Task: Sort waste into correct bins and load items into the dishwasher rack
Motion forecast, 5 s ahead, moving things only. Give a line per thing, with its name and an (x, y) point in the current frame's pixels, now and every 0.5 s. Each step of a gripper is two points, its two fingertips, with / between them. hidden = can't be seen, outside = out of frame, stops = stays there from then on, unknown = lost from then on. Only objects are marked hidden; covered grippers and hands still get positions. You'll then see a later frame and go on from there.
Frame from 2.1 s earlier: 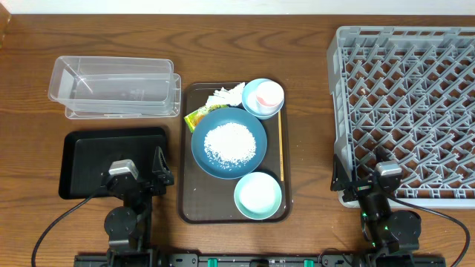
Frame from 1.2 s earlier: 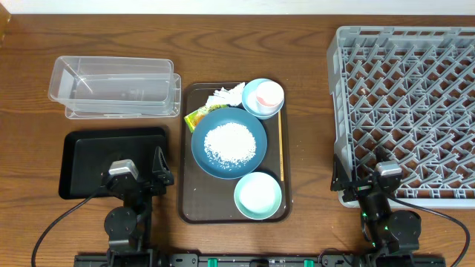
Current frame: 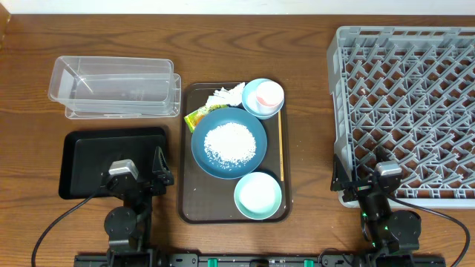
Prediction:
robot's left gripper: (123, 155)/(158, 148) (133, 153)/(166, 149) (192, 163)/(207, 172) (189, 149)/(210, 148) (218, 138)/(253, 147) (249, 139)/(282, 154) (252, 149)/(276, 159) (258, 148)/(276, 157) (260, 149)/(274, 155) (257, 152)/(269, 158) (262, 154)/(263, 155)

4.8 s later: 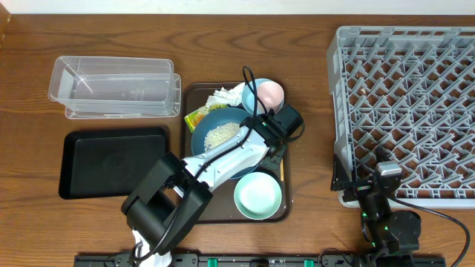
dark blue plate: (229, 143) (227, 142) (229, 138) (200, 123) (167, 126) (147, 127) (136, 135) (124, 136) (102, 142) (102, 147) (98, 143)
pile of white rice: (230, 144) (229, 143) (232, 139) (201, 127) (165, 137) (144, 140) (130, 155) (119, 163) stops
robot's left gripper: (260, 153)/(267, 156) (261, 155)/(262, 155) (264, 149)/(265, 150) (237, 128)/(238, 128) (197, 111)/(198, 111) (164, 107)/(165, 106) (138, 112)/(138, 112) (113, 119)/(113, 118) (83, 123)/(83, 123) (79, 129)/(79, 128) (79, 127)/(79, 126)

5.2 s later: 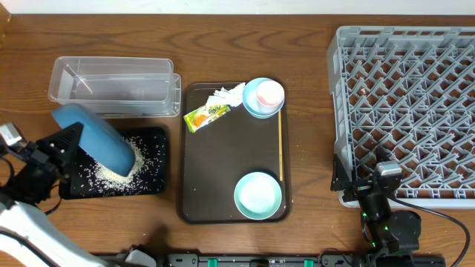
dark blue plate: (94, 139) (163, 121) (213, 140) (218, 146) (224, 151) stops
crumpled white napkin: (226, 96) (226, 96) (226, 96) (226, 96) (226, 96) (226, 96) (226, 96) (227, 96) (227, 95) (217, 78) (174, 68)
robot's left gripper: (81, 125)/(81, 125) (191, 116)/(192, 116) (251, 134)/(252, 134) (252, 143)/(253, 143) (248, 143)/(260, 145) (203, 107)/(234, 104) (201, 82)/(228, 86) (201, 94)/(224, 99) (212, 103)/(214, 103) (212, 77)/(212, 77) (145, 58)/(146, 57)

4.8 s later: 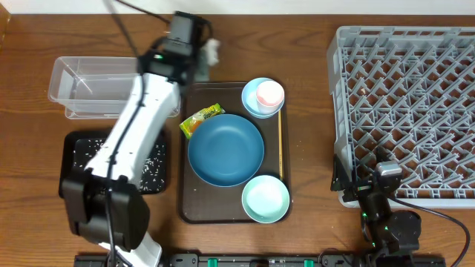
dark blue plate: (226, 150) (226, 150) (226, 150) (226, 153) (226, 159) stops
crumpled white napkin: (204, 54) (128, 89) (121, 97) stops
yellow-green snack wrapper: (202, 120) (202, 120) (202, 120) (203, 123) (206, 127) stops
robot's left gripper: (182, 62)/(183, 62) (114, 68)/(132, 58) (179, 79)/(194, 75) (197, 103)/(214, 106) (196, 118)/(212, 123) (208, 121)/(209, 121) (197, 91)/(197, 91) (184, 91)/(196, 91) (139, 85)/(155, 79) (64, 121)/(87, 95) (27, 170)/(36, 133)
robot's right gripper: (335, 155)/(374, 149) (335, 155)/(374, 149) (335, 155)/(374, 149) (335, 155)/(374, 149) (335, 155)/(374, 149) (335, 155)/(374, 149) (335, 155)/(374, 149) (335, 155)/(374, 149) (335, 155)/(374, 149) (335, 155)/(374, 149) (321, 163)/(343, 153)

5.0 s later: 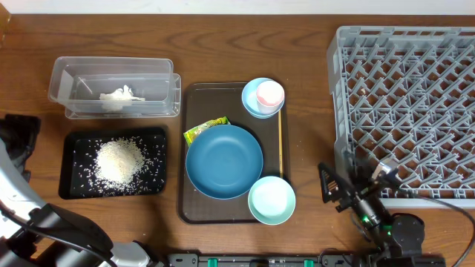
mint green bowl: (272, 200) (272, 200) (272, 200) hidden (271, 200) (266, 196) (288, 177) (352, 139) (415, 101) (428, 97) (429, 102)
robot's right gripper: (321, 163)/(343, 153) (319, 171)/(330, 163) (281, 196)/(313, 183) (244, 217)/(274, 200) (238, 210)/(255, 202) (244, 209)/(248, 206) (246, 194)/(246, 194) (335, 84)/(335, 84) (418, 83)/(418, 83) (436, 97)/(436, 97) (434, 99)/(433, 100)

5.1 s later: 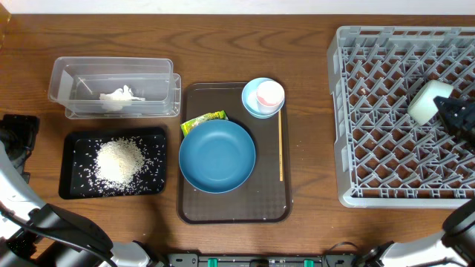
dark blue plate: (217, 156) (217, 156) (217, 156) (217, 156) (217, 156) (228, 136) (245, 102) (271, 72) (331, 56) (391, 39) (413, 44)
mint green bowl: (430, 102) (433, 122) (432, 133) stops
robot's right gripper: (437, 98)/(437, 100) (460, 95)/(465, 116) (422, 73)/(441, 92) (262, 104)/(291, 98) (190, 181)/(208, 165) (192, 194)/(201, 183) (181, 176)/(181, 176) (289, 43)/(289, 43) (406, 18)/(406, 18) (409, 29)/(409, 29) (424, 34)/(424, 34)

